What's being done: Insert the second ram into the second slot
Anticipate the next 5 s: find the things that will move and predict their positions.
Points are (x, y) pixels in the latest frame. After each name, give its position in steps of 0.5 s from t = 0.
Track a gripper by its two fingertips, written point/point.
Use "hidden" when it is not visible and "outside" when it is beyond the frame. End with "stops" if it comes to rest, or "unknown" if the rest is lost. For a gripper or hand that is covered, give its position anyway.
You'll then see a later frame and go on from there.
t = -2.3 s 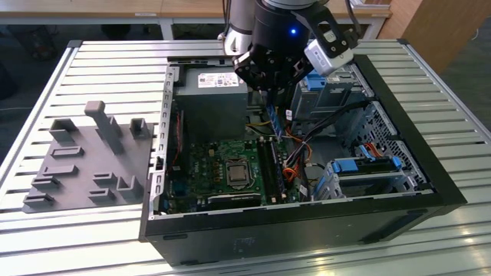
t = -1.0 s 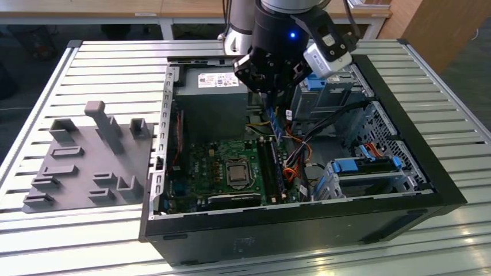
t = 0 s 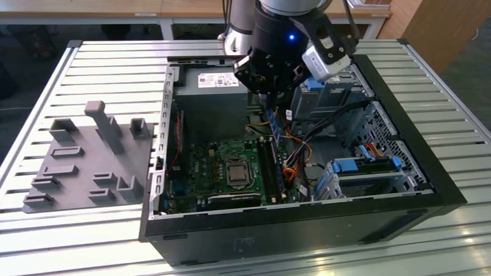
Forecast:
blue RAM stick: (272, 119) (272, 120) (272, 121) (272, 122) (272, 123) (272, 125) (271, 127) stops
gripper: (271, 106)/(269, 106) (271, 107)/(269, 107) (271, 107)/(269, 108) (271, 109)/(269, 109) (271, 110)/(269, 110) (270, 112)/(268, 112) (270, 113)/(268, 113) stops

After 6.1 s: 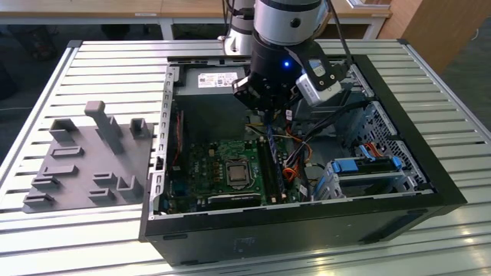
blue RAM stick: (270, 135) (270, 137) (270, 138) (270, 140) (269, 141) (269, 143) (269, 146) (269, 148) (269, 151) (268, 154) (268, 156)
gripper: (269, 122)/(267, 122) (269, 124)/(267, 124) (269, 125)/(267, 125) (269, 126)/(267, 126) (269, 127)/(267, 127) (268, 131)/(267, 131) (268, 133)/(267, 133) (268, 136)/(266, 136) (267, 139)/(266, 139) (267, 142)/(265, 142) (267, 146)/(265, 146)

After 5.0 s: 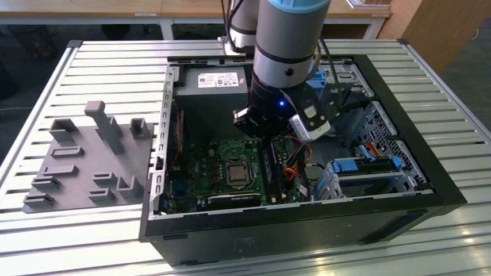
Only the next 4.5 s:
blue RAM stick: (268, 156) (268, 158) (269, 159) (269, 161) (269, 162) stops
gripper: (267, 146)/(265, 146) (267, 148)/(265, 148) (268, 148)/(266, 148) (268, 151)/(266, 151) (268, 153)/(266, 153) (270, 154)/(268, 154) stops

